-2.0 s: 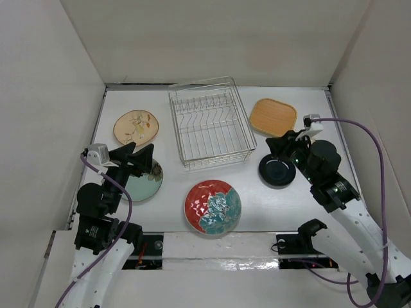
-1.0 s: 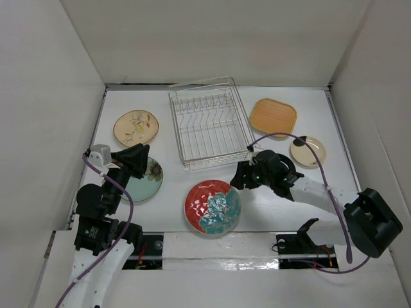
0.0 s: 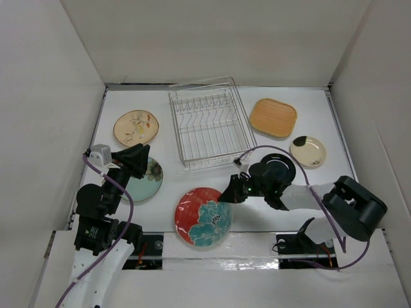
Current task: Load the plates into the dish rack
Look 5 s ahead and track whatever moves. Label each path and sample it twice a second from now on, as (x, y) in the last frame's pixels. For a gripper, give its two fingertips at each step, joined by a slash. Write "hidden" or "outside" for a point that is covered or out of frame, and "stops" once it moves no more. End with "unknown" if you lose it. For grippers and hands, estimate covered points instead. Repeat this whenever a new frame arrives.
red and teal flower plate: (203, 217) (208, 153) (230, 95) (234, 86) (232, 92) (229, 97) stops
orange square woven plate: (273, 117) (273, 117) (273, 117) (273, 117) (273, 117) (273, 117) (273, 117) (273, 117) (276, 116) (278, 112) (252, 84)
robot's right gripper: (218, 200)/(218, 200) (226, 149)/(226, 149) (251, 78)/(251, 78) (253, 70)/(253, 70) (247, 78)/(247, 78) (236, 87)/(236, 87) (247, 81)/(260, 80) (299, 114)/(306, 119) (289, 119)/(294, 125) (298, 115)/(299, 116) (287, 56)/(289, 56)

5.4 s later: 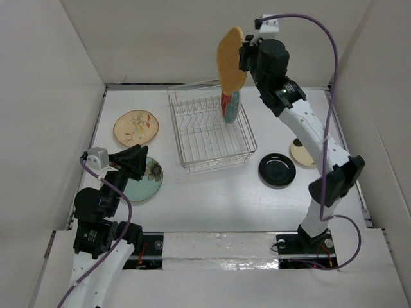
orange square woven plate: (232, 61) (231, 91) (227, 97) stops
small black plate: (277, 170) (277, 170) (277, 170) (277, 170) (277, 170) (277, 170) (273, 163) (257, 111) (222, 91) hidden hidden
robot's right gripper: (243, 47)/(244, 47) (234, 78)/(235, 77) (231, 81)/(232, 81) (222, 87)/(235, 85) (282, 125)/(282, 125) (298, 170)/(304, 178) (287, 168)/(287, 168) (281, 112)/(281, 112) (235, 78)/(235, 78) (234, 89)/(234, 89) (222, 103)/(223, 102)

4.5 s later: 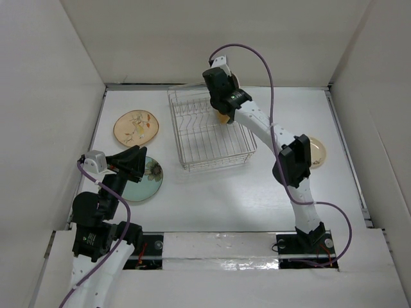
small cream plate with dark patch: (308, 151) (308, 151) hidden (307, 150) (301, 144) (286, 116) hidden hidden hidden hidden hidden
robot's right gripper: (234, 88)/(234, 88) (223, 102)/(223, 102) (243, 104)/(244, 104) (323, 161)/(329, 173) (309, 157)/(309, 157) (288, 107)/(288, 107) (227, 76)/(227, 76) (226, 95)/(226, 95) (222, 100)/(222, 100) (227, 108)/(227, 108) (220, 98)/(221, 98)

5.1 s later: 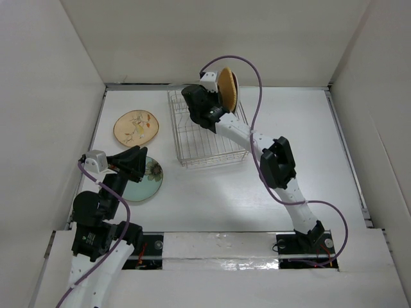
pale green flower plate: (141, 179) (141, 179) (141, 179) (141, 179) (141, 179) (141, 179) (135, 177) (139, 186) (165, 124) (199, 82) (202, 87)
robot's left gripper: (139, 145)/(145, 146) (139, 145)/(146, 146) (139, 145)/(146, 146) (139, 145)/(146, 146) (136, 145)/(138, 145) (128, 146)/(131, 147) (127, 149)/(130, 149) (127, 149)/(130, 150) (124, 149)/(128, 149) (126, 149)/(131, 149) (130, 148)/(134, 148)
robot's right gripper: (218, 97)/(221, 97) (220, 101)/(220, 101) (220, 99)/(220, 99) (217, 104)/(224, 104) (161, 159)/(161, 159) (152, 192)/(162, 193) (152, 187)/(153, 187) (158, 190)/(158, 190) (174, 136)/(174, 136) (217, 78)/(217, 78) (215, 91)/(215, 91)

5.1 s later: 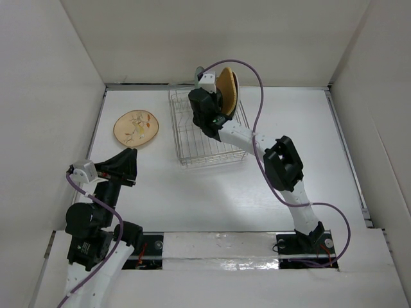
pale green flower plate: (200, 92) (201, 96) (203, 101) stops
tan plate with bird pattern: (136, 128) (136, 128) (136, 128) (136, 128) (136, 128) (137, 127) (136, 120) (130, 111) (149, 114) (155, 115) (170, 111)
robot's left gripper: (130, 147)/(135, 148) (131, 147)/(135, 147) (138, 141)/(144, 141) (146, 127)/(147, 126) (118, 147)/(124, 137) (126, 143)/(128, 139) (125, 136)/(125, 135) (118, 126)/(119, 124) (133, 129)/(133, 128) (139, 132)/(139, 131) (139, 133)/(146, 127)
robot's right gripper: (214, 93)/(214, 93) (209, 102)/(209, 102) (198, 110)/(211, 110) (215, 110)/(215, 110) (218, 131)/(221, 131) (219, 131)/(223, 130) (217, 129)/(223, 127) (185, 119)/(202, 113) (170, 112)/(186, 109) (169, 113)/(169, 113) (184, 107)/(186, 107)

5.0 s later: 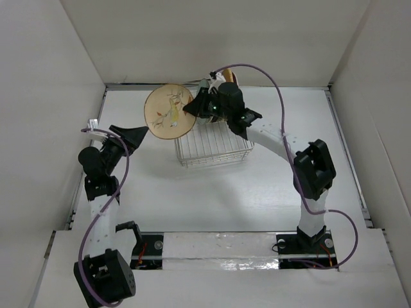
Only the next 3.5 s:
tan plate with bird pattern: (170, 111) (195, 86) (203, 96) (198, 98) (193, 99) hidden (189, 103) (189, 103)
robot's left gripper: (139, 133)/(146, 127) (161, 144)/(169, 144) (168, 150)/(176, 152) (167, 150)/(175, 153) (167, 150)/(175, 153) (167, 150)/(175, 153) (157, 147)/(172, 149) (149, 145)/(166, 146)
robot's right gripper: (185, 107)/(186, 107) (209, 69)/(212, 70) (212, 90)/(214, 90) (207, 93)/(210, 93) (200, 96)/(202, 96) (192, 106)/(199, 105) (186, 104)/(208, 100) (243, 132)/(264, 133)

